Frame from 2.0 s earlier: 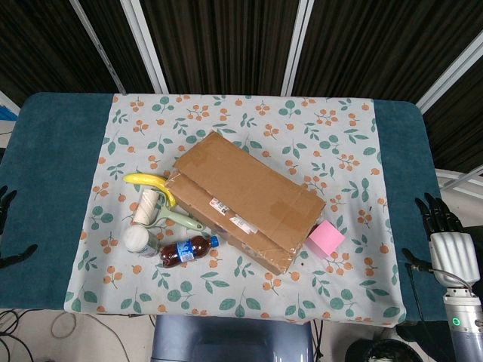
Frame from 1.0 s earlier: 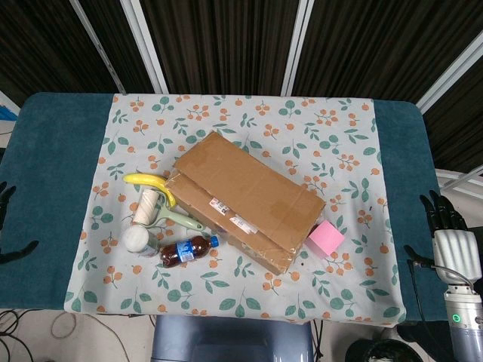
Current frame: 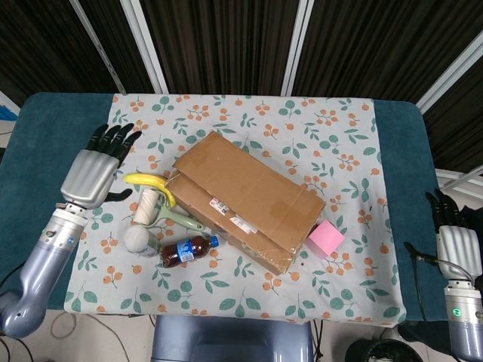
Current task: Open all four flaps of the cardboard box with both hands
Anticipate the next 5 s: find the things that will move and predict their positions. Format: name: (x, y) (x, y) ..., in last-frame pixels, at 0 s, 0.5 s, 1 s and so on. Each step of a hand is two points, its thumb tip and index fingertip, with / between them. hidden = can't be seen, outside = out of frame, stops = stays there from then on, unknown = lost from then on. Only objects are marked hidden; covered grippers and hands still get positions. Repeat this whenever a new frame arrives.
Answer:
left robot hand: (131, 191)/(140, 132) (168, 185)/(184, 130) (189, 180)/(210, 130) (209, 169)/(235, 118) (230, 137)/(255, 81) (240, 125)/(265, 72) (233, 121)/(257, 72) (210, 130)/(233, 84) (197, 149)/(222, 116) (217, 154)/(235, 137) (223, 156)/(236, 145)

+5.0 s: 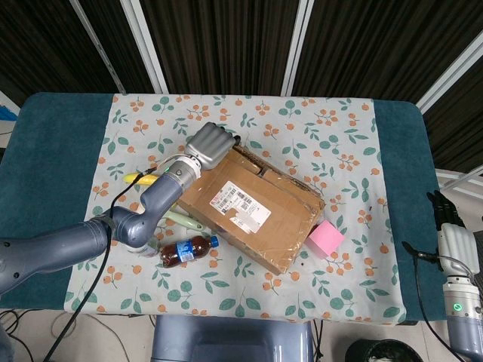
brown cardboard box: (244, 205) (244, 205) (244, 205) (242, 206) (242, 206) (241, 208) (234, 217) stops
left robot hand: (223, 156)/(237, 145) (214, 156)/(226, 149) (203, 161)/(220, 149) (195, 164)/(214, 153) (192, 170)/(214, 161) (186, 187)/(210, 178) (166, 209)/(191, 199) (140, 208)/(167, 182) (105, 186)/(112, 130) (61, 203)/(50, 152) (60, 202)/(46, 152)
right robot hand: (402, 242)/(428, 193) (402, 243)/(426, 193) (401, 243)/(426, 193) (400, 244)/(423, 194) (399, 244)/(423, 195) (399, 244)/(423, 195) (399, 244)/(422, 195) (400, 244)/(423, 194) (401, 240)/(424, 190) (389, 219)/(401, 172) (346, 161)/(331, 133)

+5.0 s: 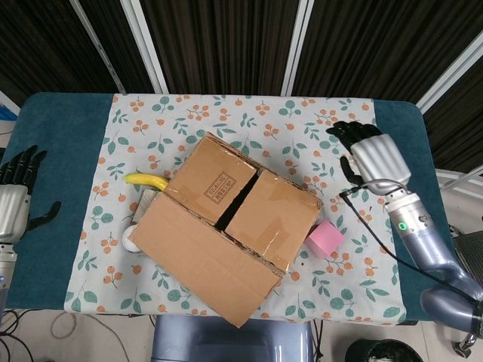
right robot hand: (343, 157)/(327, 130) (271, 169)/(263, 154) (252, 181)/(243, 171) (247, 190)/(238, 182) (248, 195)/(241, 188) (253, 193)/(246, 185) (260, 191)/(251, 180) (271, 191)/(262, 176) (279, 197)/(270, 179) (284, 204)/(274, 185) (283, 207)/(272, 186)

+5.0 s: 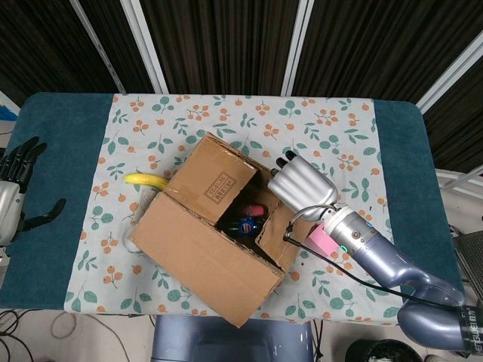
left robot hand: (64, 200)/(46, 144) (66, 201)/(49, 146) (69, 202)/(52, 146) (71, 204)/(56, 149) (74, 206)/(60, 151) (79, 207)/(69, 153) (104, 202)/(106, 153) (150, 191)/(174, 152) (214, 194)/(245, 173) (240, 210)/(269, 198) (238, 217)/(264, 211)
right robot hand: (283, 207)/(272, 186) (285, 205)/(273, 185) (300, 211)/(288, 186) (327, 217)/(317, 190) (347, 225)/(338, 202) (360, 220)/(350, 202) (387, 209)/(381, 183) (415, 214)/(424, 172) (424, 214)/(439, 169) stops

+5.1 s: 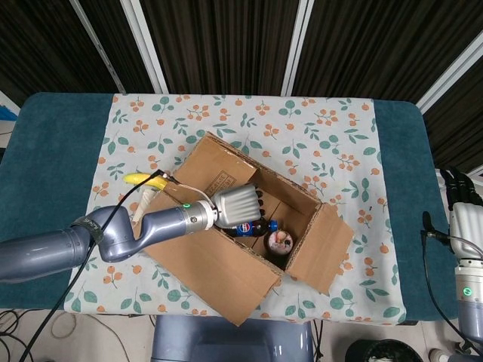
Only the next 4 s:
left robot hand: (237, 218)/(262, 213) (230, 220)/(252, 218) (232, 222)/(254, 221) (225, 209)/(249, 206) (210, 194)/(237, 183) (169, 175)/(194, 159) (123, 163)/(143, 144) (86, 182)/(92, 146) (63, 211)/(51, 156)
right robot hand: (425, 212)/(441, 170) (423, 213)/(438, 170) (423, 212)/(438, 170) (419, 213)/(432, 172) (416, 215)/(428, 173) (414, 215)/(425, 173) (411, 216)/(422, 174) (408, 220)/(417, 178) (405, 223)/(412, 180)

